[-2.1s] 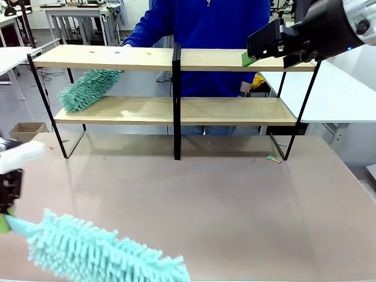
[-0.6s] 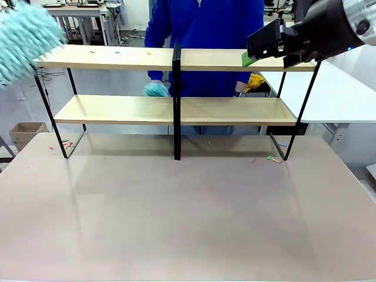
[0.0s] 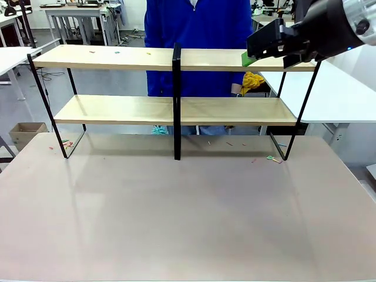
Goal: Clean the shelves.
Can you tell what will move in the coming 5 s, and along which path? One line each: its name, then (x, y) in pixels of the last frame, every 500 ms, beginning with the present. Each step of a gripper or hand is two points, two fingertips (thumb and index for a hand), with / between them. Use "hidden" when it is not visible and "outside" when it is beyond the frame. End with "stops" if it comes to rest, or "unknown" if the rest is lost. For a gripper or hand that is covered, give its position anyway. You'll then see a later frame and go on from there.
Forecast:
turquoise microfiber duster: hidden hidden hidden hidden hidden hidden (94, 23) (100, 29) (122, 43) (105, 46) (55, 40)
turquoise microfiber duster: (160, 120) hidden (164, 126) (196, 92) (197, 122) (220, 125) (248, 125) (264, 122) (266, 116) (245, 112) (208, 115)
left gripper: outside outside outside outside outside outside (66, 47)/(61, 39) (74, 53)/(68, 44) (100, 68)/(95, 59) (92, 72)/(87, 64) (51, 66)/(47, 59)
hand on the left: (162, 108)/(159, 112) (157, 132)/(154, 136) (156, 110)/(153, 115) (193, 83)/(187, 89) (204, 96)/(196, 96) (224, 97)/(217, 99) (244, 96)/(237, 99) (254, 94)/(247, 97) (249, 90)/(245, 96) (227, 89)/(223, 96) (197, 93)/(192, 100)
hand on the right: (227, 122)/(228, 127) (227, 132)/(230, 135) (229, 123)/(229, 128) (234, 116)/(236, 122) (244, 114)/(245, 120) (243, 113)/(244, 119) outside outside outside outside (246, 118)/(247, 124)

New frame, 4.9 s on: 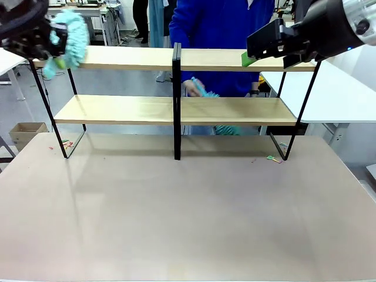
turquoise microfiber duster: (66, 41) (13, 36) (23, 25) hidden hidden hidden (6, 3) (23, 19) (46, 39) (45, 49) (12, 41)
turquoise microfiber duster: (217, 112) (169, 126) hidden hidden hidden (187, 126) stops
teal paper scrap: hidden (51, 53) (51, 53) (51, 53) (51, 53) (51, 53) (51, 53) hidden hidden hidden (65, 142)
left gripper: (62, 67)/(58, 61) (8, 61)/(5, 55) (15, 49)/(11, 42) outside outside outside outside outside outside (21, 73)/(18, 62) outside
hand on the left: (203, 88)/(199, 96) (172, 113)/(168, 116) (170, 126)/(167, 130) (170, 131)/(166, 135) (173, 123)/(170, 127) (182, 113)/(178, 117) stops
hand on the right: (247, 116)/(248, 122) (244, 125)/(244, 129) (240, 130)/(242, 133) (241, 131)/(243, 135) (241, 128)/(241, 133) (246, 126)/(244, 130) (246, 124)/(244, 129) (245, 125)/(242, 129) stops

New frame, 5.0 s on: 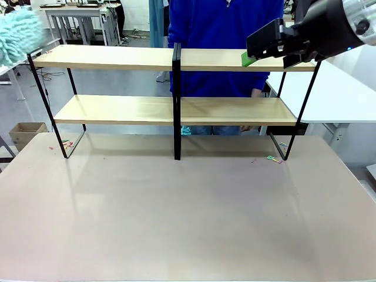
turquoise microfiber duster: (12, 41) (15, 40) (12, 22) hidden hidden hidden (16, 11) (26, 19) (23, 25) (13, 26) (21, 41)

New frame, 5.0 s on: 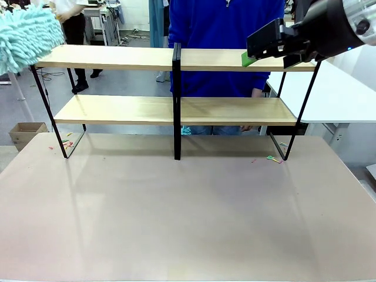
turquoise microfiber duster: (21, 41) (25, 41) (25, 44) (26, 47) (27, 48) (35, 41) (43, 30) (38, 28) hidden hidden hidden
left gripper: outside outside outside outside (8, 64)/(6, 56) (9, 58)/(7, 49) (6, 51)/(5, 41) outside outside outside outside

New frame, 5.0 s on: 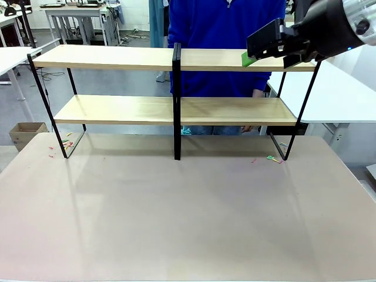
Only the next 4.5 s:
turquoise microfiber duster: hidden hidden hidden (62, 187) (78, 177) (89, 171) (90, 186) (90, 201) stops
left gripper: outside outside outside outside (22, 178)/(21, 167) (28, 177)/(27, 167) (26, 176)/(31, 165) (17, 164)/(28, 156) (8, 135)/(16, 135) (0, 112)/(7, 118)
right gripper: (244, 61)/(286, 67) (278, 85)/(314, 99) (313, 109)/(342, 130) (348, 133)/(370, 162) (324, 145)/(339, 176) (313, 151)/(323, 182) (313, 150)/(324, 181) (322, 142)/(329, 175) (344, 119)/(342, 159) (361, 102)/(353, 146)

